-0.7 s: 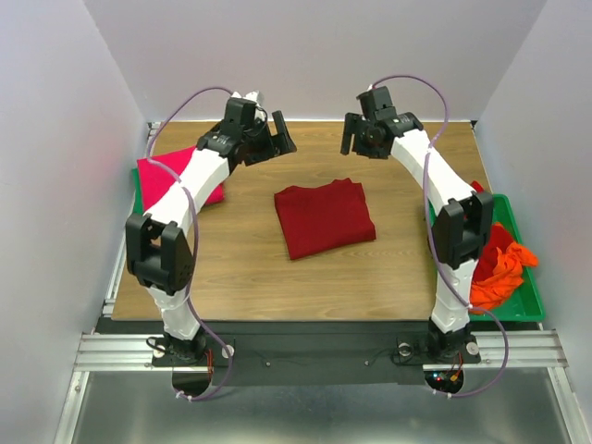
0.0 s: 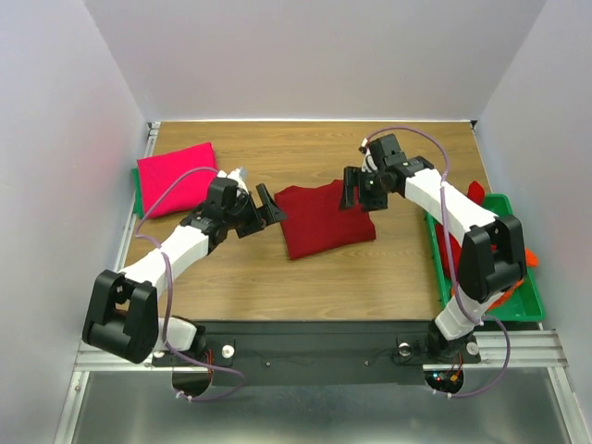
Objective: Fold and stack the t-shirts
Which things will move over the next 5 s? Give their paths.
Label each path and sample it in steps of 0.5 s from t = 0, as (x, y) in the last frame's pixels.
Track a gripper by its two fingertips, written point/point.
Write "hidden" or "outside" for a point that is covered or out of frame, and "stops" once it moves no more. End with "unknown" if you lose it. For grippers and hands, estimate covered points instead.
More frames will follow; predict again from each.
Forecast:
dark red folded t-shirt: (325, 217) (325, 217) (325, 217) (326, 217) (330, 217) (335, 216) (327, 206) (278, 182) (237, 161) (212, 159) (190, 161)
robot's left gripper: (263, 227)/(286, 216) (271, 235)/(291, 224) (277, 238)/(295, 227) (287, 234)/(303, 224) (312, 233)/(327, 223) (323, 230)/(329, 226) (311, 218)/(315, 217) (269, 181)/(275, 182) (223, 151)/(229, 151) (196, 144)/(202, 143) (183, 159)/(188, 158)
robot's right gripper: (338, 209)/(360, 210) (339, 224)/(360, 225) (339, 228)/(360, 229) (339, 227)/(360, 229) (339, 227)/(360, 229) (339, 227)/(360, 229) (339, 222)/(362, 224) (342, 223)/(365, 224) (342, 227)/(364, 228) (343, 231)/(365, 232) (343, 232)/(365, 233)

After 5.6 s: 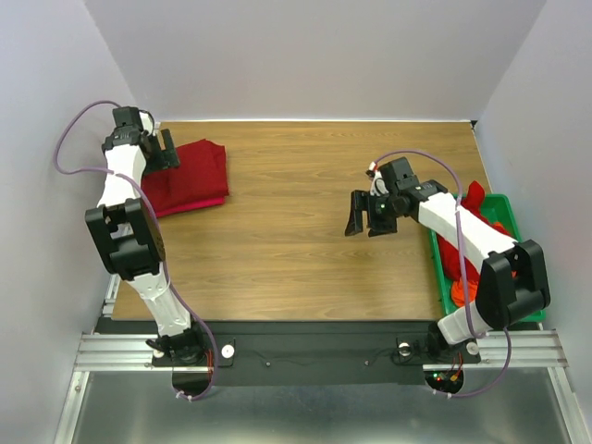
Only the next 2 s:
robot's left gripper: (146, 175)/(175, 166) (114, 175)/(147, 158) (239, 206)/(272, 200) (258, 211)/(292, 204) (255, 208)/(288, 200)
robot's right gripper: (345, 234)/(366, 235) (347, 227)/(371, 228) (362, 210)/(391, 212) (364, 204)/(393, 208) (366, 204)/(395, 208)

